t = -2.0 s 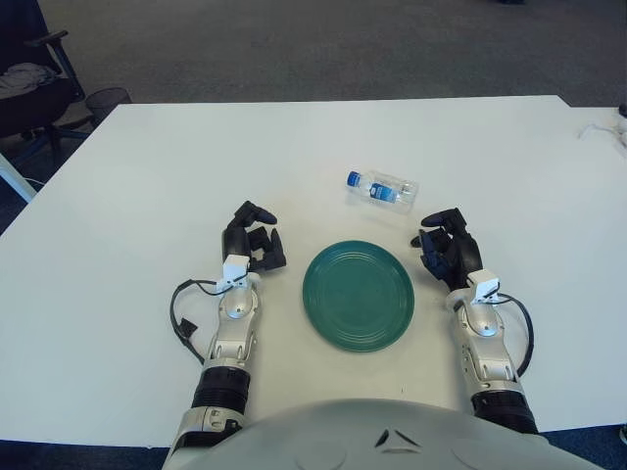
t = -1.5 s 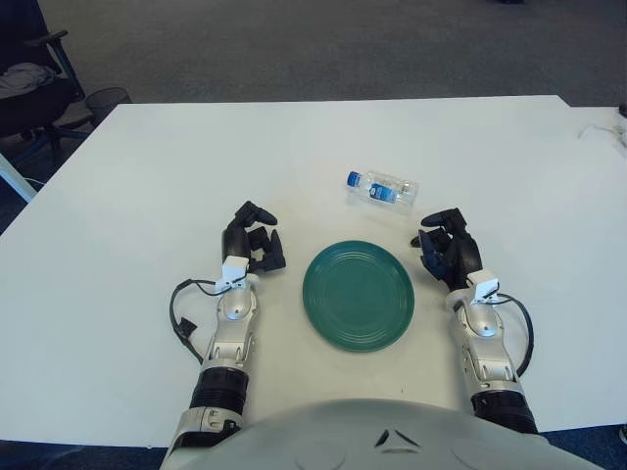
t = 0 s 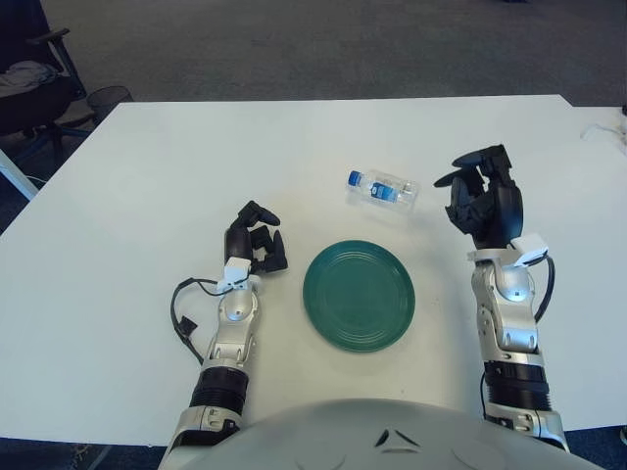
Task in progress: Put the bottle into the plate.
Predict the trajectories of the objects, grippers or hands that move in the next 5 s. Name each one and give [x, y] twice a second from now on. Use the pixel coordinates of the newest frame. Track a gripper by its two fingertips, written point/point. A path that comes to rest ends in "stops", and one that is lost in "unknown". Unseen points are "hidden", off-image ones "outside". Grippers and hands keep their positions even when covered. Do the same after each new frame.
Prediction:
right gripper: [457, 178]/[453, 164] [454, 152]/[453, 135] [430, 132]/[439, 106] [399, 142]/[413, 101] [373, 155]/[383, 106] [373, 173]/[381, 125] [377, 178]/[384, 127] [380, 184]/[386, 132] [379, 198]/[382, 148] [374, 213]/[375, 166] [371, 221]/[370, 175]

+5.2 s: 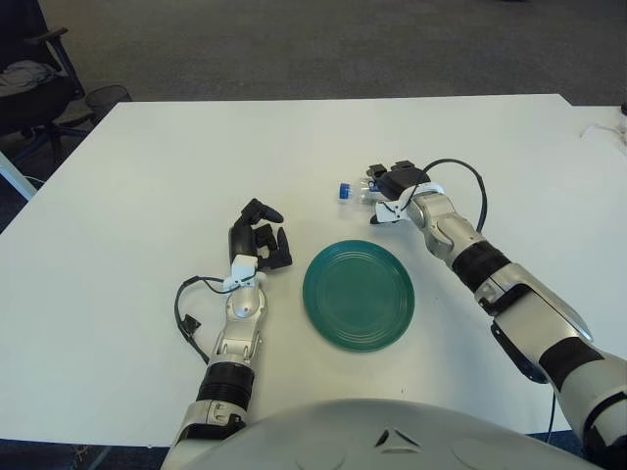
clear plastic bottle with blue cap: [377, 192] [376, 193] [377, 195] [379, 197] [381, 197] [382, 195] [388, 185] [392, 164] [389, 167] [382, 199] [375, 228]
right gripper: [370, 221]/[369, 176] [370, 219]/[369, 177] [370, 217]/[369, 180] [374, 216]/[370, 183] [376, 216]/[370, 184] [378, 215]/[371, 183] [381, 206]/[376, 173] [380, 186]/[377, 147] [377, 192]/[371, 147] [375, 225]/[361, 181] [376, 253]/[352, 212]

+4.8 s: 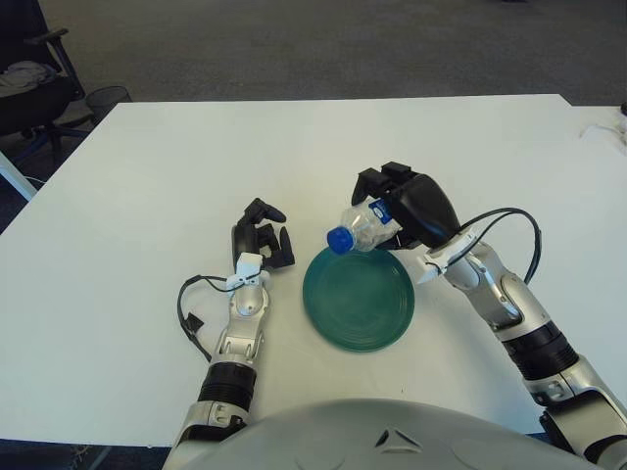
clear plastic bottle with blue cap: [377, 219] [371, 241] [367, 255] [364, 267] [363, 270] [361, 272] [358, 273] [355, 277] stops
right gripper: [376, 246]/[354, 203] [376, 265]/[350, 226] [377, 276]/[347, 242] [379, 284]/[344, 252] [380, 286]/[342, 253] [376, 294]/[337, 253] [372, 302]/[332, 252] [370, 303]/[325, 243] [373, 285]/[329, 211] [380, 249]/[352, 167] [387, 214]/[375, 122]

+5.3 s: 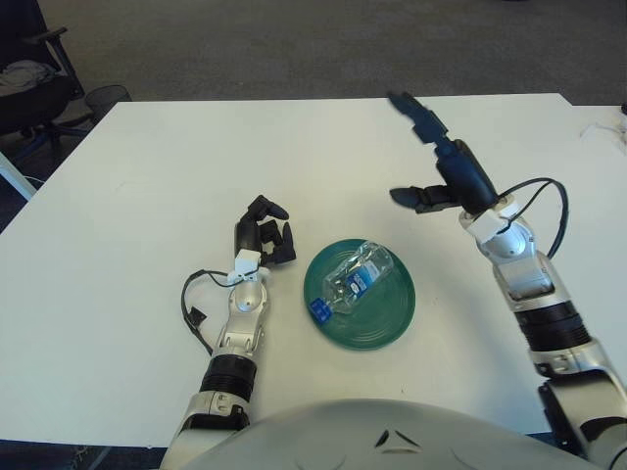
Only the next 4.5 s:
right gripper: [391, 193]/[389, 95] [409, 167]/[404, 105] [423, 150]/[415, 118] [419, 169]/[414, 142] [414, 188]/[412, 165] [411, 202]/[413, 183] [414, 199]/[418, 179] [418, 196]/[423, 175] [418, 197]/[423, 175] [410, 202]/[415, 182]

